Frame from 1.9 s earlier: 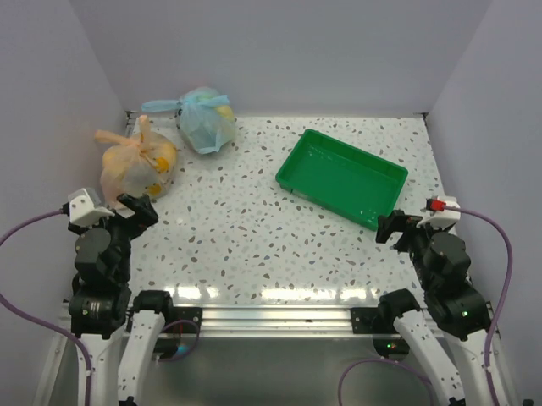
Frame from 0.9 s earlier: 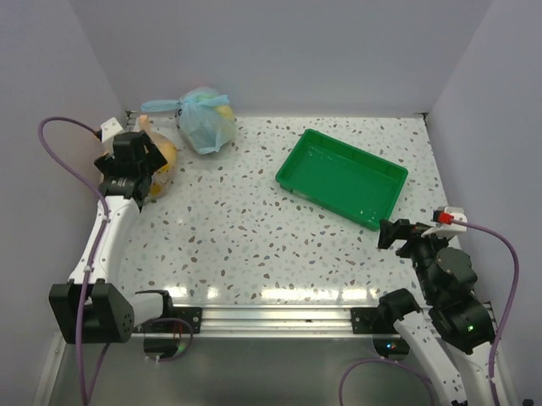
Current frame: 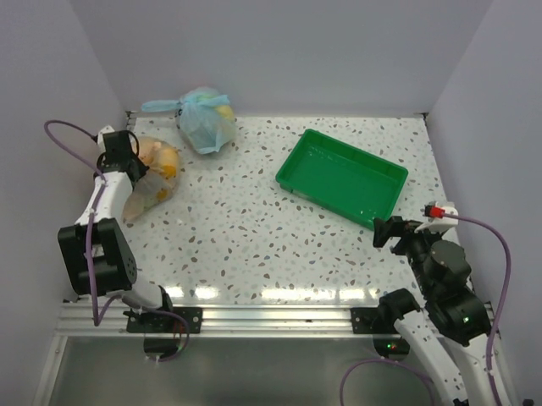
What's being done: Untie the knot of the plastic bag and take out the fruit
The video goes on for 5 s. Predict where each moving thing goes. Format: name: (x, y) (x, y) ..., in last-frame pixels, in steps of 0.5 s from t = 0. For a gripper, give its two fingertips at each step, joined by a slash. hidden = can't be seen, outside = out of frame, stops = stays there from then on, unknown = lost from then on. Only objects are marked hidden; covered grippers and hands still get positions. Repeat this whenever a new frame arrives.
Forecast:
orange plastic bag: (148, 178) (193, 196) (248, 225) (259, 232) (258, 232) (258, 234) (257, 234) (258, 234) (252, 228) stops
robot's left gripper: (138, 172)/(138, 172) (204, 176)/(204, 176) (239, 242)/(239, 242) (231, 229)/(246, 229) (232, 232)/(247, 231) (228, 236)/(243, 233) (231, 234)/(246, 228) (244, 230)/(244, 230) (208, 214)/(208, 214) (194, 210)/(194, 210) (199, 209)/(199, 209)
robot's right gripper: (375, 218)/(408, 219) (354, 215)/(384, 211) (318, 224)/(341, 218) (277, 241)/(296, 230) (265, 232)/(280, 222) (268, 241)/(268, 241) (267, 239)/(267, 239) (266, 243)/(266, 243) (291, 231)/(291, 231) (289, 242)/(306, 230) (255, 232)/(271, 213)

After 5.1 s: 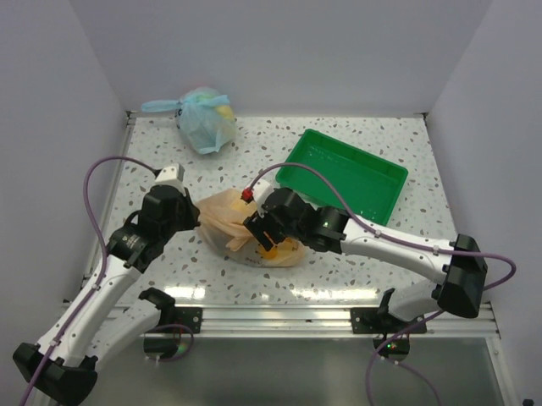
banana bunch: hidden hidden hidden (261, 210) (261, 210) hidden hidden (252, 217) hidden hidden hidden
yellow mango: (239, 206) hidden (239, 205) (240, 208) hidden hidden hidden (229, 209) (229, 208) (229, 212) (229, 216)
robot's left gripper: (198, 210)/(198, 210) (190, 214)/(190, 214) (185, 191)/(187, 191) (185, 194)/(214, 190) (221, 208)/(251, 207) (188, 210)/(209, 204) (173, 194)/(173, 194) (173, 186)/(173, 186) (179, 187)/(179, 187) (184, 194)/(184, 194) (196, 207)/(197, 206)
robot's right gripper: (256, 235)/(271, 217) (294, 220)/(295, 220) (297, 201)/(298, 201) (285, 203)/(286, 203) (282, 204)/(282, 204) (298, 210)/(298, 210) (309, 215)/(310, 215) (287, 201)/(311, 186) (251, 220)/(264, 193) (241, 257)/(244, 247) (234, 297)/(234, 289)

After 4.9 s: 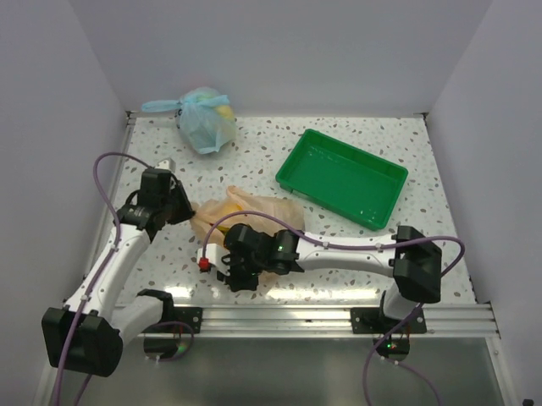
orange plastic bag: (246, 230) (244, 230) (245, 231) (252, 231) (256, 231) (258, 230) (256, 225) (257, 225) (254, 223) (252, 223) (254, 227)
banana bunch: hidden hidden (256, 223) (257, 223) (261, 223) (259, 222) (260, 219) (261, 218) stops
yellow mango: (229, 216) hidden hidden hidden hidden (231, 216) (233, 209) stops
red fruit: hidden hidden (215, 224) hidden hidden (218, 217) (218, 209) (219, 207) (221, 212) stops
robot's left gripper: (194, 210)/(194, 210) (170, 190)/(197, 181) (168, 200)/(194, 188) (204, 219)/(233, 211) (202, 247)/(227, 240) (199, 232)/(199, 232) (190, 209)/(190, 209) (201, 215)/(201, 215) (209, 237)/(209, 237) (208, 242)/(208, 242) (206, 237)/(206, 237)
robot's right gripper: (232, 291)/(232, 291) (222, 284)/(226, 253) (244, 224)/(271, 199) (280, 221)/(280, 221) (280, 221)/(280, 221) (308, 228)/(308, 228) (298, 218)/(320, 211) (262, 199)/(281, 178) (267, 201)/(282, 190) (250, 189)/(270, 174) (264, 244)/(274, 232)

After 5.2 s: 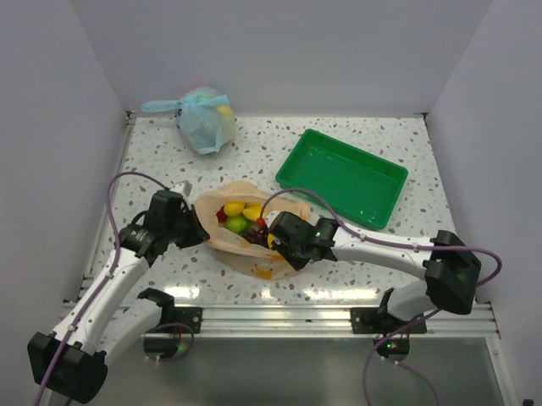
yellow mango: (275, 242) (277, 243) (281, 245) (279, 243) (280, 242) (278, 244) (274, 244) (273, 234) (303, 167) (321, 167) (307, 168)
robot's right gripper: (292, 262)/(293, 261) (283, 270)/(296, 256) (266, 240)/(284, 229) (271, 243)/(292, 234) (265, 235)/(288, 223) (267, 245)/(286, 236) (268, 251)/(289, 241) (252, 231)/(270, 220) (297, 154)/(319, 151) (313, 160)/(331, 164) (297, 160)/(319, 169)

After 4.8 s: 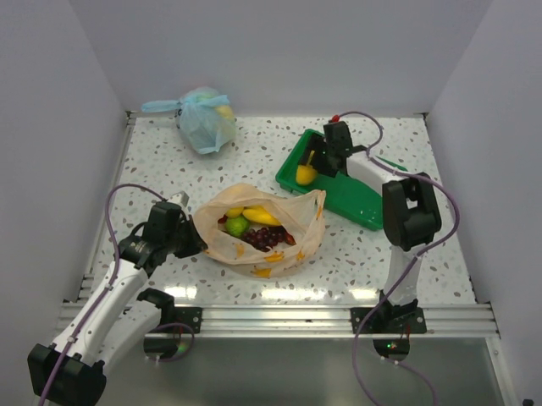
banana bunch: (258, 215) (258, 215) (258, 215) (258, 215) hidden (246, 222) (245, 228) (274, 179) (308, 132) (337, 164) (344, 172)
yellow mango: (236, 210) (236, 210) (236, 210) (236, 210) hidden hidden hidden hidden (229, 218) stops
green fruit: (236, 226) (236, 226) (236, 226) (236, 226) (236, 226) (234, 229) hidden hidden (252, 223) stops
robot's right gripper: (300, 163)/(318, 170) (300, 150)/(324, 155) (252, 206)/(267, 183) (252, 226)/(256, 213) (254, 222)/(257, 211) (252, 223)/(254, 218) (244, 232)/(245, 225) (246, 183)/(249, 177) (305, 128)/(312, 126) (319, 152)/(324, 149) (312, 166)/(330, 154)

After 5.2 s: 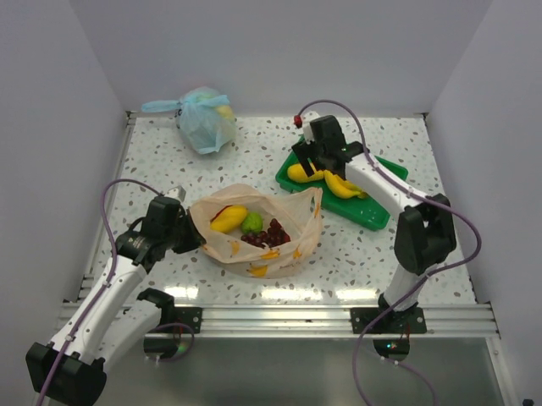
yellow mango: (229, 218) (229, 218) (229, 219) (230, 219) (232, 222) (237, 223) (252, 191) (319, 160) (317, 156) stops
robot's right gripper: (309, 165)/(330, 152) (251, 189)/(271, 170) (224, 217)/(246, 216) (224, 212)/(245, 218) (223, 214)/(238, 218) (227, 215)/(243, 214) (241, 181)/(257, 172) (314, 145)/(332, 142) (309, 149)/(328, 140) (292, 151)/(316, 135) (249, 224)/(257, 212)

